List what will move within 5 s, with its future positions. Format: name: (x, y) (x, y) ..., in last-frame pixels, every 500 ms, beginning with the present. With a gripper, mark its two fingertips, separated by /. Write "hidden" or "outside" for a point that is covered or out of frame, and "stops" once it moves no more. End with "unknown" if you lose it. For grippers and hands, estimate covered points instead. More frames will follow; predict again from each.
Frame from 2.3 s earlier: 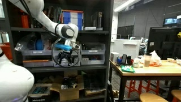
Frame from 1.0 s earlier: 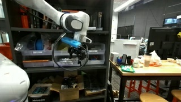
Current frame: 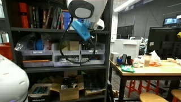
gripper: (87, 45)/(80, 38) (87, 45)/(80, 38) (84, 40)/(79, 32) (86, 35)/(81, 27) (90, 31)/(85, 22) (90, 30)/(85, 22) (91, 30)/(87, 21) (91, 30)/(87, 22) (92, 31)/(88, 22) (92, 31)/(88, 22) (91, 31)/(88, 24)

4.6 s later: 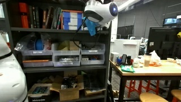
small white box: (90, 29) (90, 29) (90, 28) (90, 27) (91, 25) (95, 22) (96, 26) (98, 31) (99, 33) (97, 34) (96, 37)
gripper: (92, 31)/(88, 22) (91, 31)/(88, 25) (89, 29)/(88, 26) (90, 29)/(89, 26) (94, 25)/(93, 22) (99, 22)/(98, 18) (100, 27)/(99, 23) (101, 32)/(100, 29) (100, 35)/(99, 31) (98, 36)/(97, 33) (97, 38)/(96, 35)

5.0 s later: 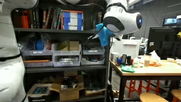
small white box: (96, 37) (94, 40) (93, 42) (92, 43) (92, 44) (91, 44) (90, 44) (90, 45) (89, 46) (89, 48) (89, 48)
gripper: (97, 38)/(96, 35) (96, 41)/(96, 38) (96, 43)/(96, 40) (95, 44)/(94, 42) (95, 44)/(95, 41) (94, 45)/(94, 43) (94, 45)/(94, 43) (93, 46)/(93, 43) (92, 47)/(92, 43) (93, 49)/(93, 41) (93, 51)/(93, 43)

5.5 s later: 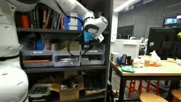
gripper: (89, 48)/(88, 42) (88, 49)/(87, 43) (91, 50)/(90, 44) (94, 47)/(93, 39) (97, 46)/(97, 37) (101, 51)/(100, 43) (108, 55)/(105, 49) (108, 48)/(103, 42) (107, 47)/(102, 42) (106, 47)/(102, 42) (99, 50)/(96, 43)

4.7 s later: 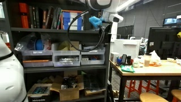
gripper: (105, 47)/(101, 42) (98, 51)/(96, 45) (96, 53)/(95, 47) (96, 54)/(94, 47) (95, 52)/(93, 44) (93, 51)/(90, 43) (92, 50)/(89, 43) (91, 50)/(88, 43) (91, 50)/(89, 43) (91, 49)/(88, 43) (91, 48)/(90, 46)

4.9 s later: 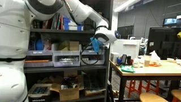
small white box: (89, 48) (89, 48) (90, 47) (92, 47) (94, 47) (93, 46) (91, 44) (88, 41) (89, 37) (90, 32) (91, 26)
gripper: (91, 49)/(89, 45) (91, 48)/(90, 46) (91, 48)/(90, 46) (95, 48)/(94, 45) (97, 48)/(96, 45) (96, 48)/(95, 46) (94, 49)/(93, 46) (91, 42)/(89, 39) (91, 34)/(89, 30) (94, 27)/(92, 23) (95, 26)/(94, 23)

